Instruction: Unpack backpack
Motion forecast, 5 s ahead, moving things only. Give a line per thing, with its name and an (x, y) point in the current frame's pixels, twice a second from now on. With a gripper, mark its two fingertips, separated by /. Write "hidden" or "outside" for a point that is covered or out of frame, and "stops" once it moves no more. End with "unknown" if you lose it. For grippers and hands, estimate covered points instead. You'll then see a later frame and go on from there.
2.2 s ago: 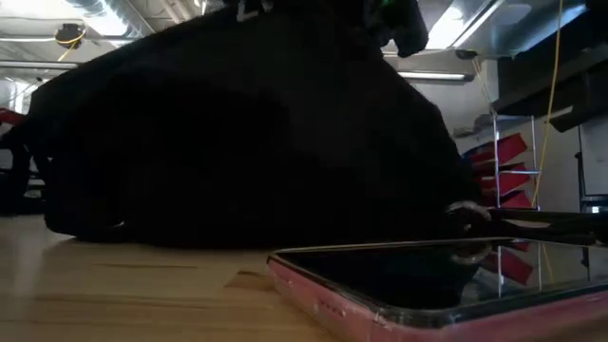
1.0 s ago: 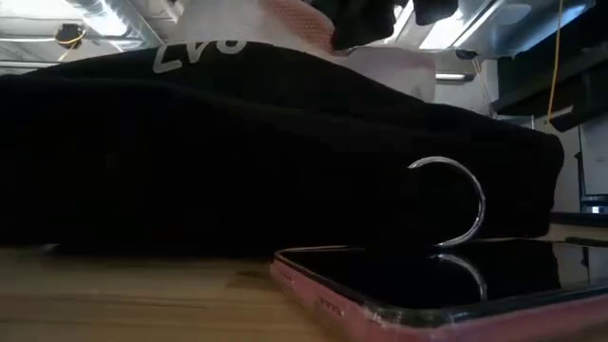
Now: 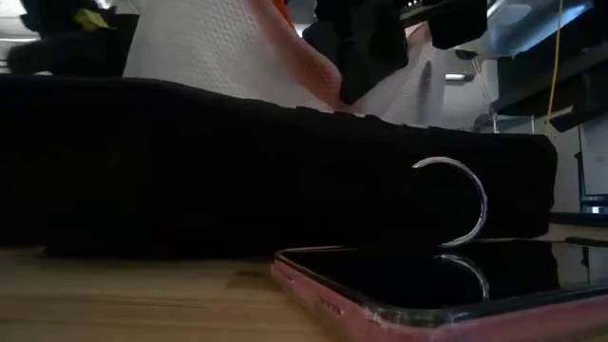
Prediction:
black backpack: (261, 173) (257, 169) (257, 167) (257, 169) (257, 171) (257, 174) (257, 178) (252, 179) (241, 179) (229, 178) (230, 177)
white mesh bag with orange trim: (275, 71) (271, 68) (273, 68) (271, 70) (271, 72) (269, 77) (266, 83) (260, 92) (252, 106) (251, 113) (257, 108)
left gripper: (119, 109)/(143, 100) (99, 97)/(123, 91) (95, 81)/(119, 71) (81, 85)/(105, 81) (90, 90)/(114, 85) (92, 89)/(110, 85) (93, 88)/(105, 85) (104, 84)/(115, 81) (113, 79)/(124, 76) stops
right gripper: (340, 99)/(350, 105) (349, 98)/(357, 105) (350, 98)/(358, 105) (342, 98)/(350, 105) (339, 99)/(347, 105) (324, 94)/(332, 101) (309, 90)/(317, 97) (268, 110)/(279, 116) (231, 130)/(244, 136) (226, 133)/(240, 142) (267, 113)/(284, 120)

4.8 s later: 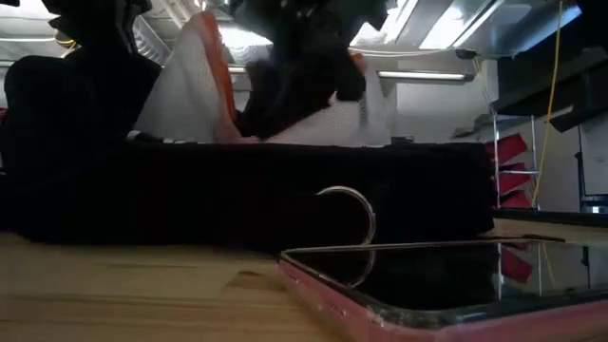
white mesh bag with orange trim: (257, 108) (257, 108) (258, 106) (267, 106) (271, 106) (276, 109) (279, 109) (277, 108) (277, 108) (275, 110) (272, 111)
right gripper: (237, 129)/(255, 139) (312, 89)/(328, 91) (395, 143)/(416, 146) (398, 153)/(416, 157) (399, 154)/(414, 158) (394, 146)/(405, 150) (385, 125)/(393, 130) (374, 97)/(381, 103) (379, 60)/(385, 66) (349, 93)/(357, 99) (320, 127)/(329, 133)

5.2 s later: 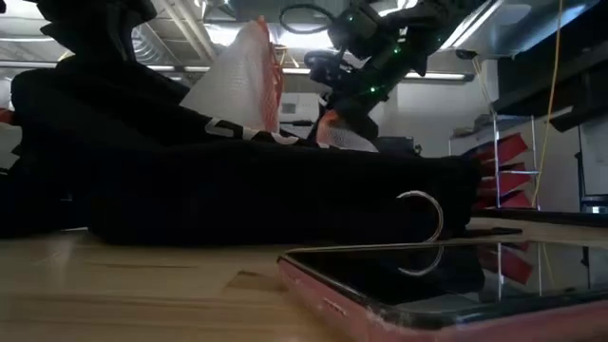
black backpack: (234, 175) (229, 175) (225, 175) (224, 175) (224, 174) (223, 173) (225, 159) (252, 128) (260, 111) (232, 116) (204, 122)
white mesh bag with orange trim: (271, 112) (268, 112) (266, 112) (266, 112) (265, 112) (263, 112) (265, 101) hidden hidden hidden hidden
left gripper: (120, 78)/(131, 76) (119, 77)/(130, 75) (117, 76)/(128, 74) (116, 76)/(127, 74) (116, 76)/(128, 74) (118, 76)/(129, 74) (127, 52)/(138, 50) outside outside outside outside
right gripper: (308, 141)/(317, 146) (295, 128)/(304, 134) (305, 68)/(313, 73) (334, 29)/(343, 48) (349, 51)/(363, 80) (342, 120)/(362, 134) (343, 127)/(361, 131) outside outside outside (401, 105)/(418, 114)

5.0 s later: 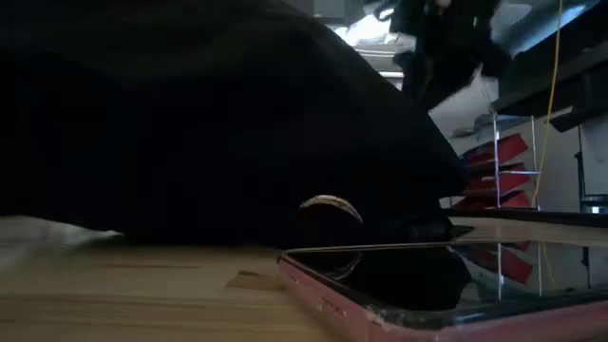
black backpack: (204, 122) (209, 128) (211, 131) (211, 131) (211, 131) (211, 131) (211, 131) (217, 133) (232, 140) (237, 143) (236, 143)
left gripper: outside outside outside outside outside (252, 42)/(271, 42) (254, 40)/(272, 40) (261, 38)/(275, 38) stops
right gripper: (401, 105)/(418, 114) (409, 131)/(427, 141) (399, 109)/(416, 119) (394, 100)/(410, 110) (391, 100)/(410, 112) (391, 99)/(410, 111) (388, 93)/(407, 107) (388, 84)/(406, 101) (393, 85)/(403, 94) (394, 91)/(402, 99) (392, 115)/(403, 125)

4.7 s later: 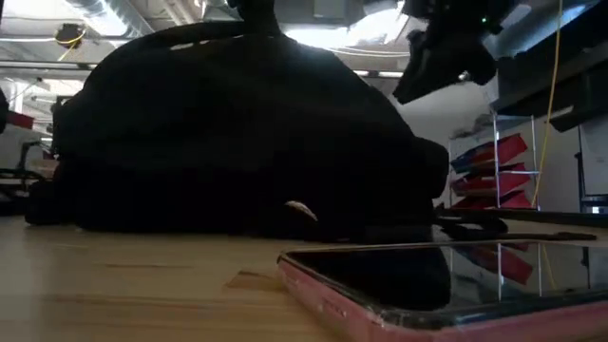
black backpack: (237, 143) (236, 143) (234, 141) (234, 142) (234, 149) (233, 150) (225, 157) (214, 161) (216, 160) (234, 154) (257, 146)
white mesh bag with orange trim: hidden hidden hidden hidden (321, 116) (322, 117) (322, 117) (317, 111) (314, 104) hidden hidden
left gripper: (262, 36)/(274, 36) (262, 35)/(274, 35) (263, 34)/(274, 34) (267, 33)/(278, 33) (282, 49)/(293, 50) (298, 95)/(323, 98) (277, 134)/(306, 132) (245, 140)/(272, 135) (227, 134)/(251, 129) (269, 118)/(291, 113) (326, 99)/(345, 94)
right gripper: (393, 94)/(402, 104) (391, 128)/(404, 140) (391, 129)/(403, 139) (395, 119)/(405, 127) (416, 97)/(422, 105) (432, 123)/(442, 137) (427, 135)/(436, 149) (415, 146)/(429, 157) (402, 171)/(416, 185) (414, 157)/(428, 170) (433, 133)/(447, 146)

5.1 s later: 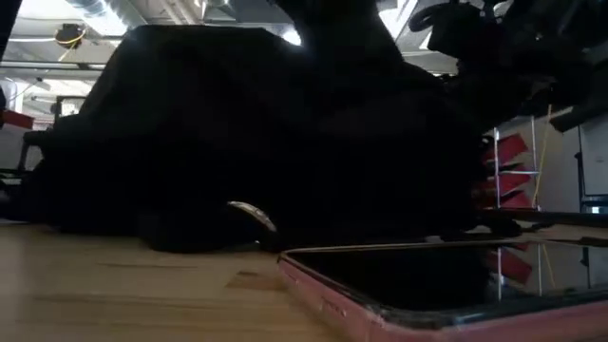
left gripper: (337, 95)/(356, 90) (319, 70)/(343, 67) (332, 63)/(353, 58) (368, 49)/(382, 44) (378, 57)/(392, 52) (388, 65)/(402, 60) (380, 66)/(394, 62) (365, 62)/(379, 57) (369, 62)/(383, 57) (372, 60)/(386, 55) (371, 57)/(385, 52)

